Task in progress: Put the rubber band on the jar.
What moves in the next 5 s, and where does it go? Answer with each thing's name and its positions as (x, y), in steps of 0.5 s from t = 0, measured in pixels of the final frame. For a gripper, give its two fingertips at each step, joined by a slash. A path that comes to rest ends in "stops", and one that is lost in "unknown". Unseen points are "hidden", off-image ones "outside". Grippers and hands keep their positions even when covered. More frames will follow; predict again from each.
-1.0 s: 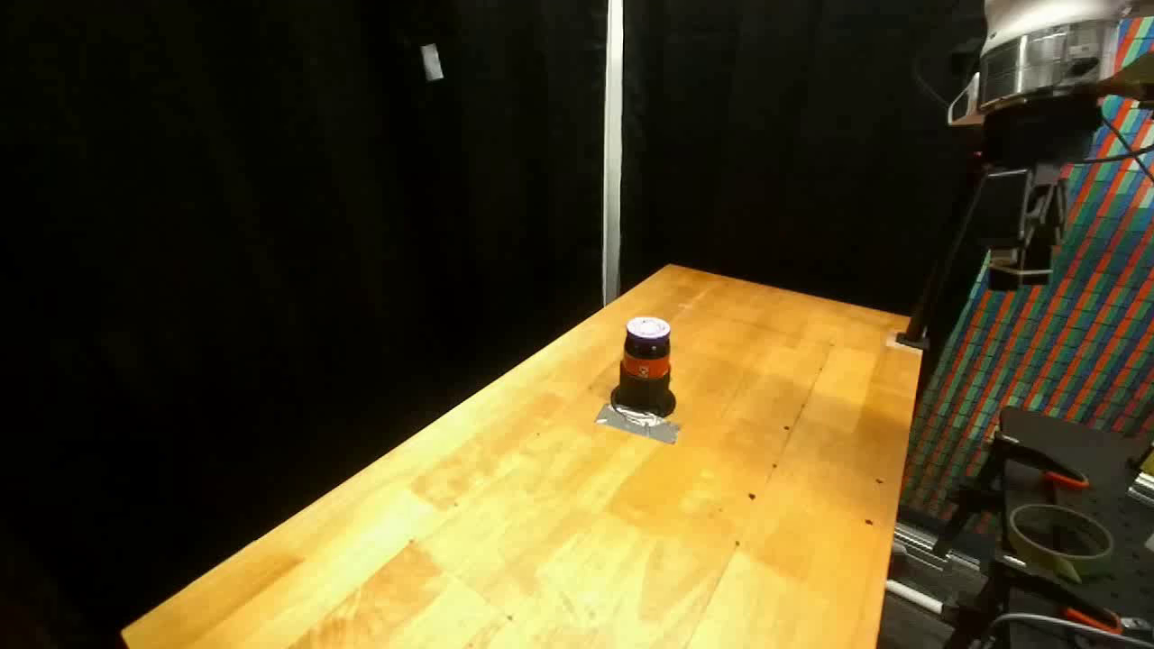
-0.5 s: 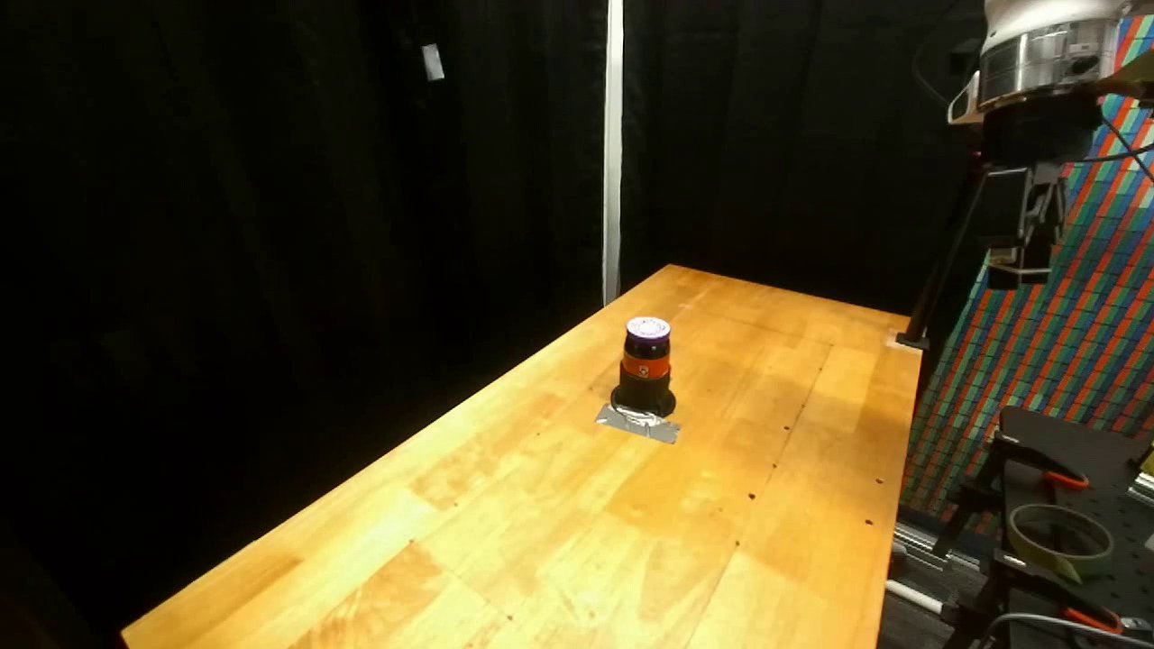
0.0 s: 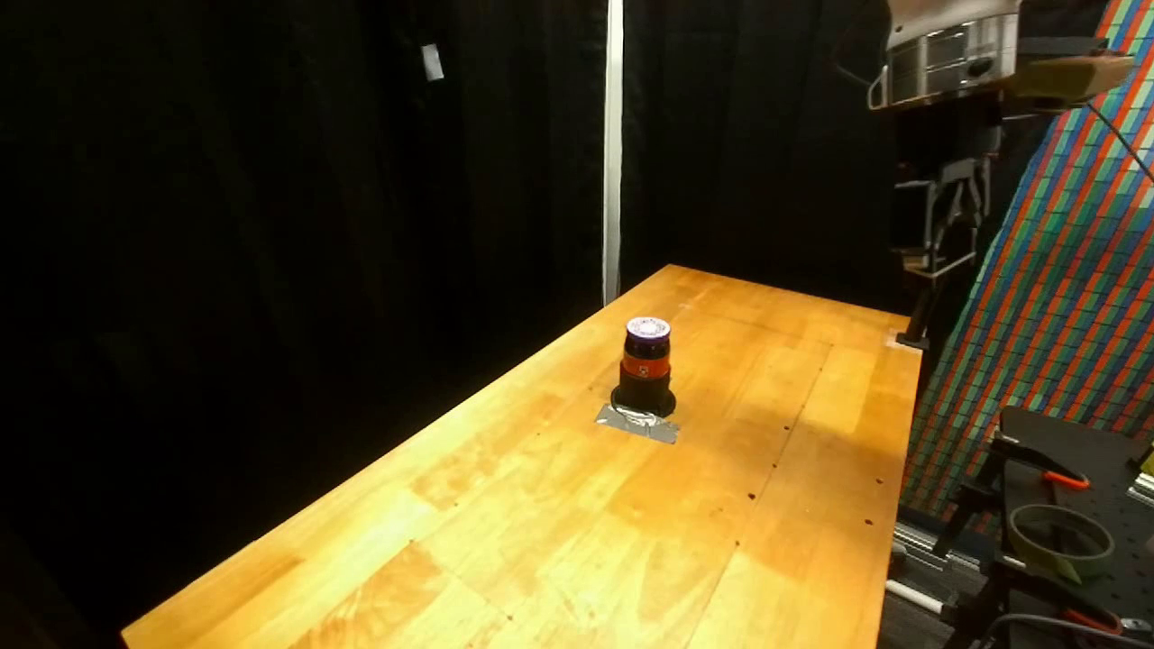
thin tan rubber band: (939, 269) (771, 275) (670, 302) (639, 319) (639, 324) (646, 330) (654, 337) (661, 344) (668, 352) stops
gripper: (957, 264)/(922, 288) (787, 267)/(743, 288) (685, 303)/(640, 320) (656, 319)/(613, 336) (673, 325)/(631, 347) (677, 327)/(636, 350) (675, 336)/(632, 357) (686, 341)/(642, 360) (703, 357)/(659, 374) (712, 362)/(672, 373) (710, 371)/(696, 374)

